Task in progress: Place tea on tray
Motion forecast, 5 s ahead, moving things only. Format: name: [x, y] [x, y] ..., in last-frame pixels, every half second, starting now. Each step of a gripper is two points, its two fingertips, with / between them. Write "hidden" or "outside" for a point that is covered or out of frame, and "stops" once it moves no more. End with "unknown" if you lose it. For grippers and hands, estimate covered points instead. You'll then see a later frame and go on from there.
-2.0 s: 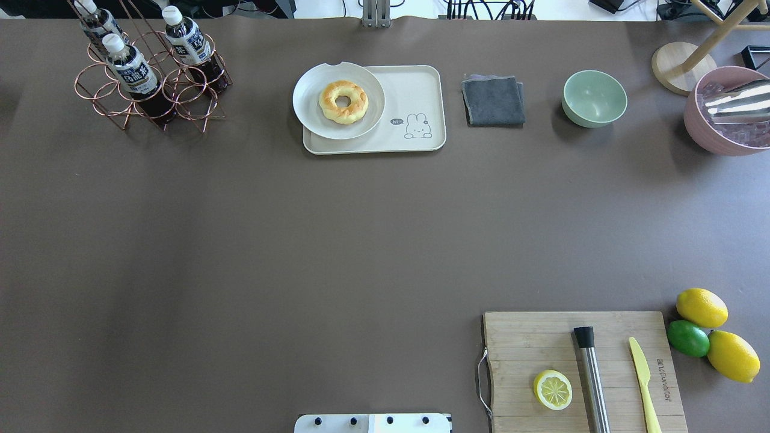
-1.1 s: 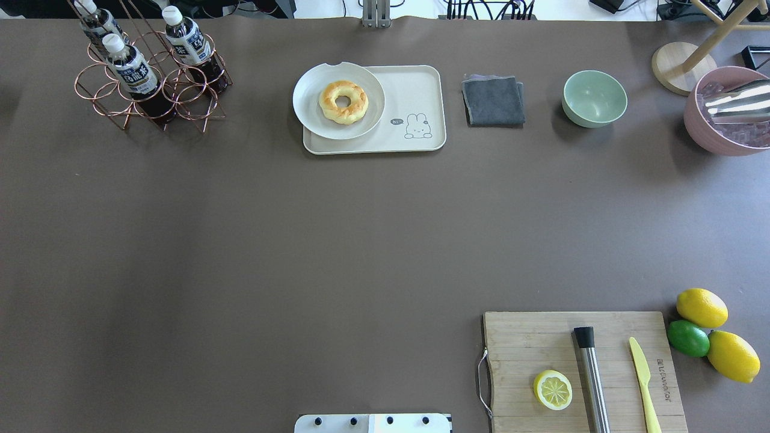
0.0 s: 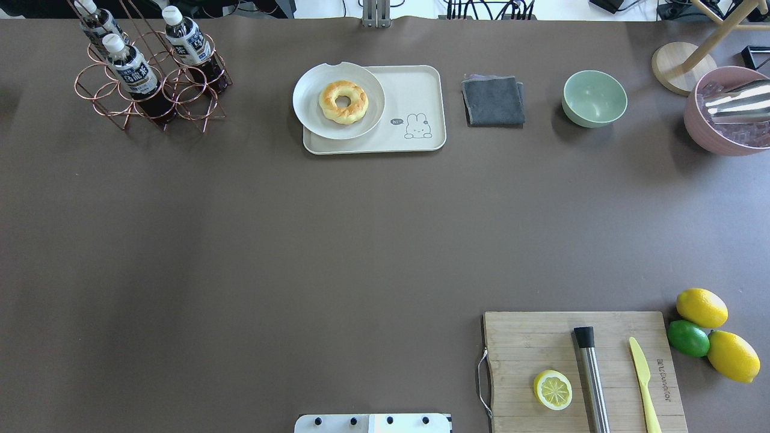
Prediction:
robot's left gripper: outside outside outside outside outside [60, 71]/[115, 82] [89, 63]/[140, 74] [82, 51]/[131, 61] [76, 32]/[123, 43] [89, 32]/[129, 41] [100, 35]/[133, 42]

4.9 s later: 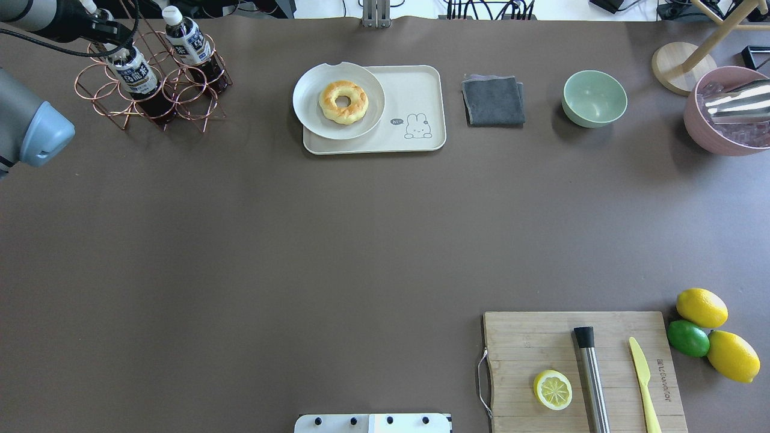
tea bottle with white cap: [140, 82] [140, 82] [137, 78] [121, 47] [77, 14] [69, 26] [190, 93] [274, 129] [345, 184] hidden hidden
robot's left gripper: [99, 35]/[132, 43] [106, 36]/[133, 42] [112, 35]/[130, 39] outside outside outside [146, 41]/[169, 40] [240, 77]/[264, 78] [325, 145]/[347, 145] [354, 195]/[375, 196] [356, 203]/[377, 204]

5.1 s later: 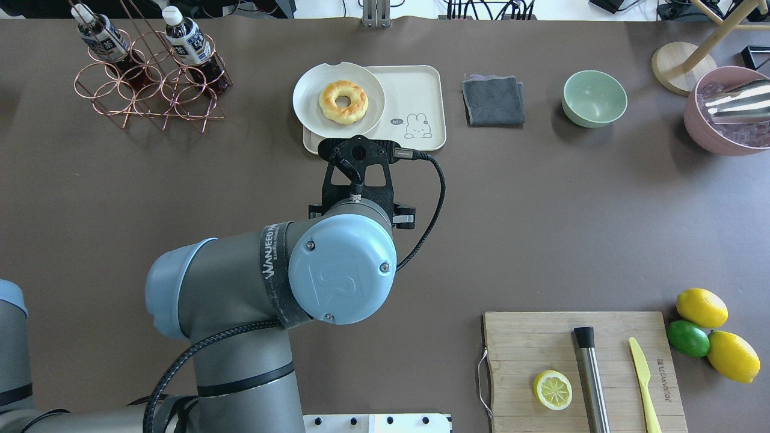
robot's left gripper: [357, 204]/[377, 205] [361, 205]/[381, 206] [350, 200]/[385, 201] [328, 170]/[386, 171] [262, 101]/[321, 95] [174, 63]/[229, 56] [30, 45]/[87, 35] outside outside outside outside
robot's right gripper: outside outside outside outside outside outside outside outside [652, 95]/[701, 101] [546, 102]/[601, 101] [482, 131]/[539, 133]

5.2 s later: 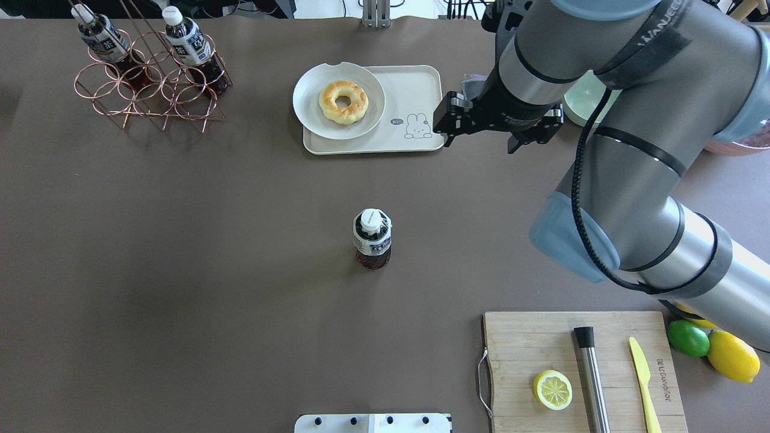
tea bottle with white cap: [373, 238] [373, 238] [373, 238] [373, 238] [373, 238] [373, 238] [373, 238] [373, 237] [372, 232] [377, 215] [413, 143]
robot's right gripper: [447, 143]/[505, 148] [408, 164]/[469, 169] [378, 198]/[439, 201] [360, 222]/[420, 222] [348, 216]/[404, 215] [351, 213]/[399, 212] [352, 218]/[395, 217] [352, 218]/[384, 217] [356, 215]/[383, 215] [363, 193]/[383, 193] [410, 105]/[431, 106]

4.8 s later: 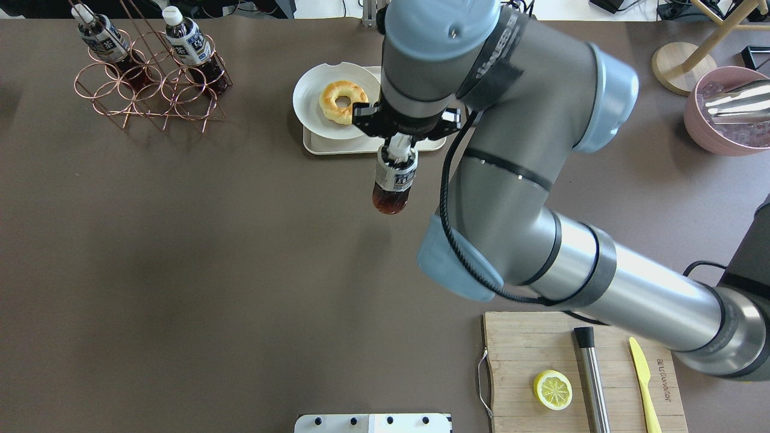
tea bottle with white cap: [395, 176] [441, 93] [437, 69] [432, 69] [429, 72] stops
robot's right gripper: [385, 144]/[406, 145] [437, 52]/[456, 51] [433, 26]/[451, 26] [419, 41]/[436, 41] [418, 44]/[435, 43] [408, 40]/[439, 39] [434, 8]/[483, 13] [578, 26]/[627, 29] [757, 64]/outside outside outside

